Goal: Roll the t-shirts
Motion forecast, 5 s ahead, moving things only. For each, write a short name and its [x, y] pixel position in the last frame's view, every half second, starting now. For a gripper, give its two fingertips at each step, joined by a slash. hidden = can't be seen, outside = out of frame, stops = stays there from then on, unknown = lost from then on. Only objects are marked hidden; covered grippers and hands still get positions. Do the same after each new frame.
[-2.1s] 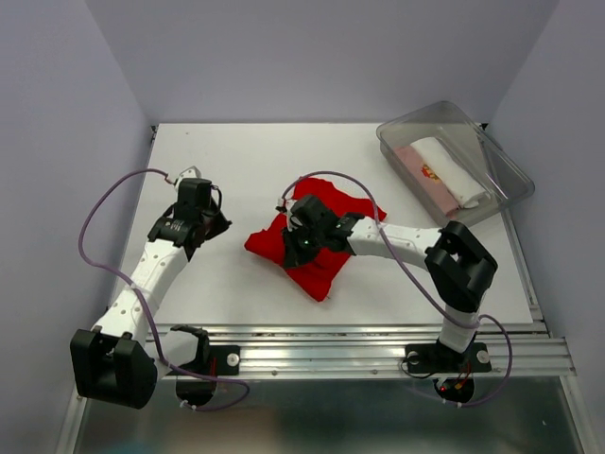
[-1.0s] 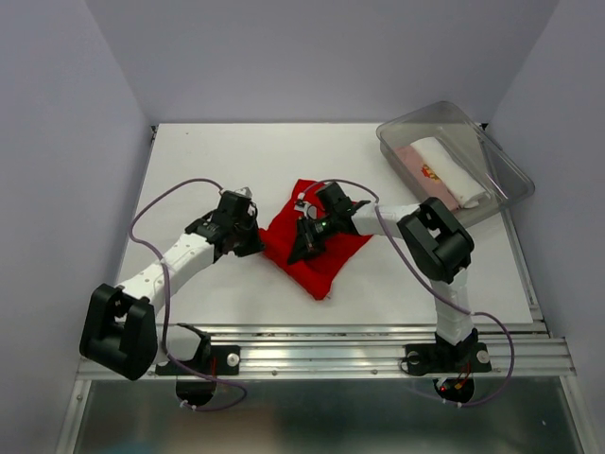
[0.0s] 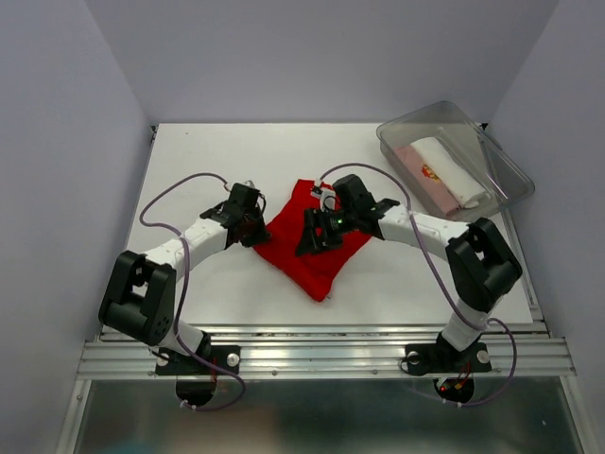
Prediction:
robot's left gripper: [268, 239]/[268, 239] [264, 238]/[264, 238] [248, 237]/[248, 237] [237, 230]/[237, 230] [224, 236]/[224, 236] [221, 237]/[221, 237] [254, 247]/[254, 247] [256, 258]/[256, 258] [247, 235]/[247, 235] [220, 216]/[220, 216] [213, 223]/[213, 223]
robot's right gripper: [295, 256]/[308, 255] [308, 284]/[328, 270] [303, 289]/[321, 274] [276, 253]/[294, 245] [265, 250]/[277, 246] [253, 262]/[263, 257] [286, 259]/[287, 259] [322, 287]/[322, 287] [312, 267]/[314, 266] [282, 278]/[298, 265] [271, 286]/[285, 270]

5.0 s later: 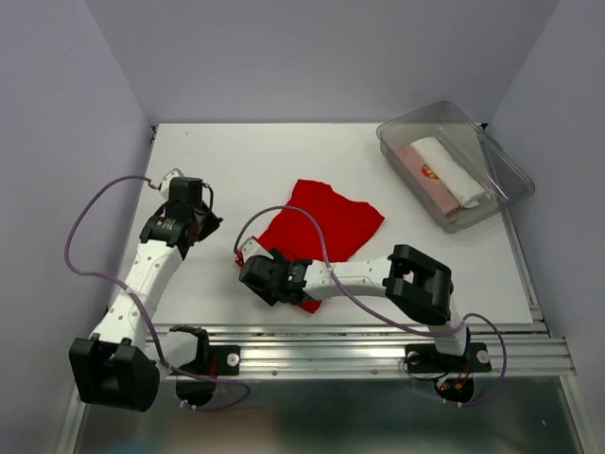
robot's left gripper: [213, 223]/[213, 223] [214, 234]/[214, 234] [214, 231]/[214, 231] [226, 242]/[226, 242] [236, 247]/[236, 247] [249, 253]/[249, 253] [245, 262]/[245, 262] [249, 257]/[249, 257] [259, 247]/[259, 247] [263, 243]/[263, 243] [265, 244]/[265, 244]
robot's right gripper: [271, 286]/[285, 270] [279, 277]/[279, 277] [278, 275]/[278, 275] [268, 272]/[268, 272] [270, 277]/[270, 277] [273, 276]/[273, 276] [276, 279]/[276, 279] [278, 278]/[278, 278] [277, 276]/[284, 278] [294, 280]/[311, 275] [302, 297]/[317, 292]

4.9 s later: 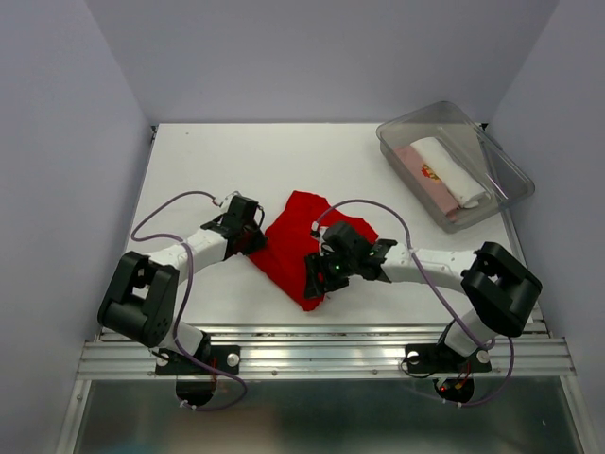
robot's left gripper: [264, 244]/[264, 244] [266, 243]/[266, 243] [267, 242]/[267, 242] [267, 241]/[267, 241] [261, 240]/[261, 240] [258, 239]/[258, 239] [257, 242]/[257, 242] [241, 211]/[241, 211] [208, 204]/[208, 204] [210, 214]/[210, 214] [209, 214]/[209, 214]
robot's right gripper: [303, 297]/[317, 292] [308, 299]/[310, 298] [304, 303]/[304, 302] [301, 304]/[309, 301] [316, 284]/[320, 282] [311, 292]/[311, 292] [313, 287]/[313, 287] [285, 275]/[288, 273] [275, 280]/[288, 269] [283, 272]/[284, 271] [279, 276]/[279, 276]

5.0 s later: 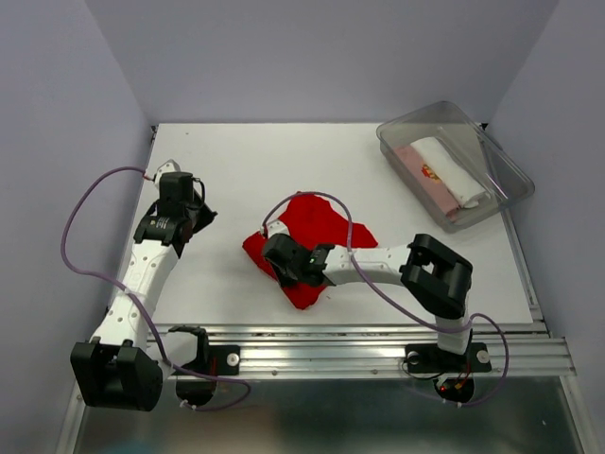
red t-shirt: [308, 248] [302, 256] [296, 264] [295, 266] [296, 266] [296, 266] [296, 266] [296, 266] [296, 266] [297, 262] [297, 261]
robot's left gripper: [209, 214]/[209, 214] [212, 214]/[212, 214] [223, 220]/[223, 220] [240, 249]/[240, 249] [245, 271]/[245, 271] [250, 256]/[250, 256] [255, 250]/[255, 250] [257, 248]/[257, 248] [257, 248]/[257, 248] [258, 246]/[258, 246] [261, 241]/[261, 241]
robot's right gripper: [279, 276]/[279, 276] [276, 283]/[276, 283] [273, 288]/[273, 288] [275, 289]/[275, 289] [278, 283]/[278, 283] [280, 286]/[280, 286] [282, 279]/[292, 281] [304, 297]/[322, 290] [306, 307]/[316, 303] [313, 298]/[313, 298] [315, 296]/[321, 294]

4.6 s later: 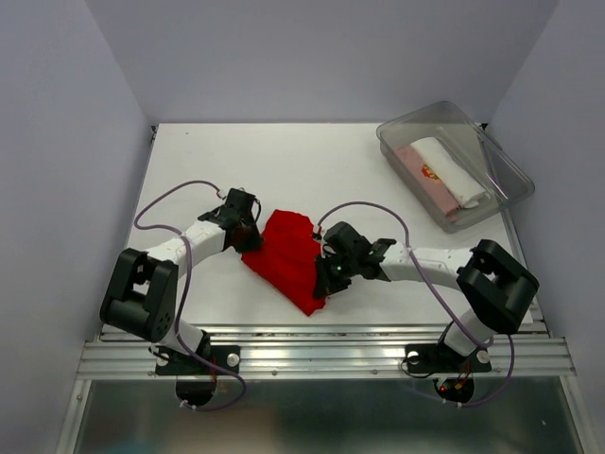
robot's left gripper: [259, 246]/[259, 246] [260, 238]/[260, 238] [253, 227]/[253, 227] [274, 257]/[274, 257] [276, 248]/[276, 248] [262, 244]/[262, 244] [264, 257]/[264, 257] [261, 245]/[261, 245] [263, 253]/[263, 253] [230, 213]/[230, 213] [202, 223]/[204, 222]
robot's right gripper: [314, 298]/[314, 298] [315, 296]/[322, 293] [316, 276]/[326, 273] [305, 284]/[305, 284] [317, 284]/[317, 284] [291, 270]/[291, 270] [288, 273]/[288, 273] [303, 269]/[303, 269] [312, 295]/[312, 295] [293, 273]/[303, 268] [278, 285]/[293, 270]

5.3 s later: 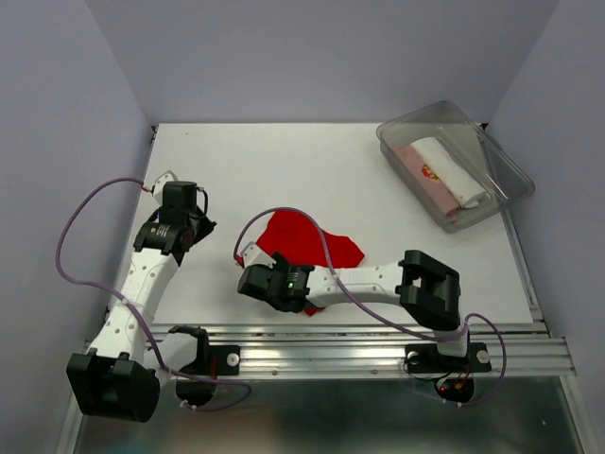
robot's left gripper: [204, 227]/[206, 225] [206, 231]/[208, 229] [205, 229]/[207, 228] [206, 230]/[208, 229] [218, 233]/[218, 233] [250, 240]/[250, 240] [257, 247]/[257, 247] [255, 239]/[255, 239] [265, 253]/[265, 253] [269, 252]/[269, 252] [271, 247]/[271, 247]
robot's right gripper: [278, 288]/[291, 272] [284, 280]/[289, 274] [289, 272]/[289, 271] [280, 275]/[281, 275] [274, 277]/[276, 277] [276, 276]/[277, 276] [279, 279]/[280, 279] [283, 277]/[284, 278] [285, 276]/[286, 277] [286, 263]/[298, 265] [295, 297]/[312, 289]

